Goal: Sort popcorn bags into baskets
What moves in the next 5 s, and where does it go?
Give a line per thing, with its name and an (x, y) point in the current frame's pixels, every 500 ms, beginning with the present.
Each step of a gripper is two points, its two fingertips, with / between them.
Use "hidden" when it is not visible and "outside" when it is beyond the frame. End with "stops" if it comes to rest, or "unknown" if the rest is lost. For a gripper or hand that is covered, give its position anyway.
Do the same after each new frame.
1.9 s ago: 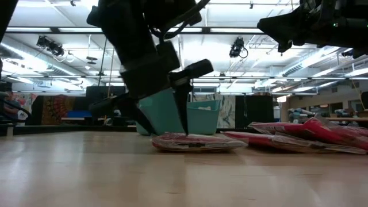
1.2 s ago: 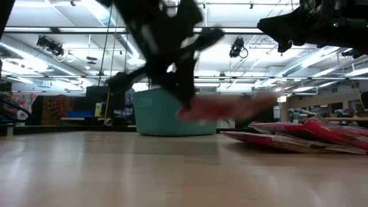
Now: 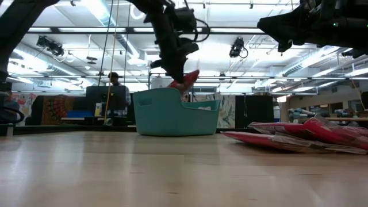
red popcorn bag: (290, 143) (290, 143) (290, 143) (290, 143) (289, 139) (287, 132) (285, 126) (271, 97) (229, 84) (192, 92) (181, 99)
red popcorn bag: (299, 132) (299, 132) (299, 132) (299, 132) (302, 132) (308, 133) (314, 133) (315, 139) stops
robot's left gripper: (181, 85)/(182, 85) (178, 91)/(183, 90) (214, 75)/(212, 74) (239, 107)/(230, 113) (251, 124)/(238, 132) (255, 141)/(242, 149) (248, 138)/(247, 139) (237, 83)/(236, 84) (216, 81)/(216, 82) (182, 89)/(182, 90) (174, 99)/(174, 99)
robot's right gripper: (258, 22)/(257, 25) (258, 23)/(256, 26) (258, 23)/(256, 26) (258, 31)/(257, 34) (269, 26)/(267, 28) (273, 26)/(271, 29) (273, 28)/(271, 31) (273, 27)/(271, 29) stops

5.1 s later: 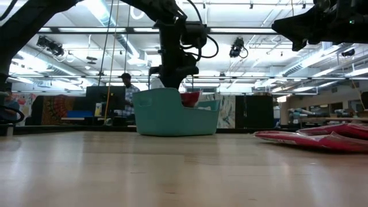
red popcorn bag: (180, 101) (184, 105) (187, 109) (187, 109) (187, 109) (187, 109) (187, 109) (187, 109) (187, 110) hidden hidden
red popcorn bag: (314, 141) (314, 141) (314, 141) (314, 141) (305, 132) (296, 123) (287, 113) (228, 92) (188, 91) (180, 101) (181, 105)
red popcorn bag: (346, 131) (346, 131) (346, 131) (346, 131) (351, 133) (356, 135) (361, 137) hidden hidden hidden hidden
robot's left gripper: (173, 99)/(174, 99) (173, 96)/(177, 98) (222, 78)/(223, 78) (262, 103)/(256, 109) (293, 127)/(284, 137) (291, 142)/(285, 149) (265, 101)/(265, 101) (219, 71)/(219, 71) (174, 84)/(174, 84) (179, 93)/(180, 93) (208, 87)/(210, 87)

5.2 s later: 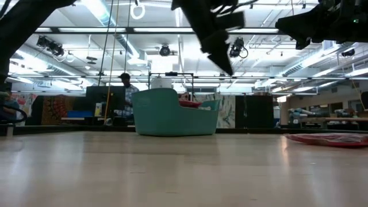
red popcorn bag: (331, 140) (331, 140) (331, 140) (333, 140) (311, 127) (277, 116) (233, 118) (254, 132) (273, 141) (274, 141) (277, 140)
robot's left gripper: (231, 77)/(232, 78) (276, 98)/(275, 102) (314, 120)/(312, 132) (301, 132)/(298, 141) (297, 141)/(297, 142) (238, 92)/(238, 92) (184, 102)/(184, 102) (257, 82)/(258, 81) (253, 109)/(246, 117) (242, 120)/(229, 130) (244, 137)/(232, 145)

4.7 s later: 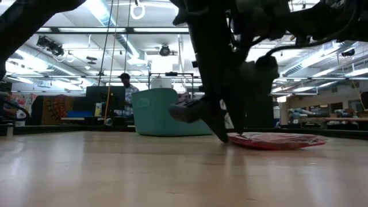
red popcorn bag: (275, 141) (279, 140) (269, 120) (235, 84) (241, 135) (242, 136) (242, 136) (243, 136) (240, 113) (237, 90) (218, 89)
robot's left gripper: (240, 133)/(226, 143) (244, 140)/(240, 143) (238, 111)/(238, 111) (224, 64)/(224, 64) (199, 59)/(199, 59) (223, 96)/(223, 99) (232, 125)/(228, 135) (225, 134)/(220, 144) (218, 140)/(217, 140) (220, 89)/(220, 89) (195, 71)/(195, 71)

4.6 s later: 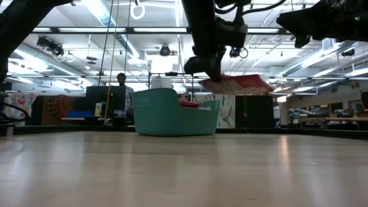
red popcorn bag: (236, 85) (214, 90) (191, 96) (178, 99) stops
red popcorn bag: hidden hidden hidden hidden hidden hidden hidden hidden (354, 142) (315, 140) (276, 139)
robot's left gripper: (218, 82)/(218, 83) (184, 76)/(184, 76) (167, 93)/(169, 93) (178, 84)/(182, 85) (199, 66)/(201, 68) (197, 65)/(197, 66) (185, 78)/(183, 81) (159, 58)/(158, 59) (141, 32)/(140, 30) (132, 3)/outside outside
robot's right gripper: (278, 18)/(276, 21) (278, 18)/(276, 21) (278, 18)/(276, 21) (276, 29)/(273, 32) (270, 43)/(267, 46) (282, 62)/(280, 65) outside outside outside (230, 101)/(229, 100) (204, 117)/(208, 114)

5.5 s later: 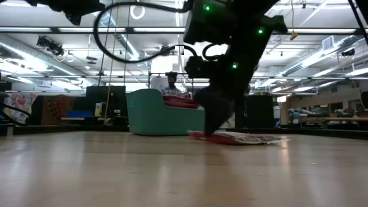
red popcorn bag: (237, 137) (239, 135) (236, 126) (213, 93) (195, 77) (183, 89) (179, 96) stops
robot's left gripper: (107, 7)/(104, 0) (98, 13)/(94, 5) (96, 24)/(91, 17) (96, 35)/(91, 28) (97, 43)/(92, 37) (95, 42)/(89, 35) (95, 52)/(91, 46) (95, 53)/(90, 47) (95, 53)/(90, 47) (96, 49)/(92, 44) (97, 52)/(93, 47)
robot's right gripper: (209, 131)/(217, 123) (224, 142)/(227, 138) (227, 122)/(227, 122) (203, 71)/(203, 71) (187, 69)/(187, 69) (176, 82)/(176, 82) (176, 89)/(173, 87) (188, 95)/(184, 91) (194, 96)/(192, 91) (187, 75)/(187, 74) (198, 79)/(200, 79)

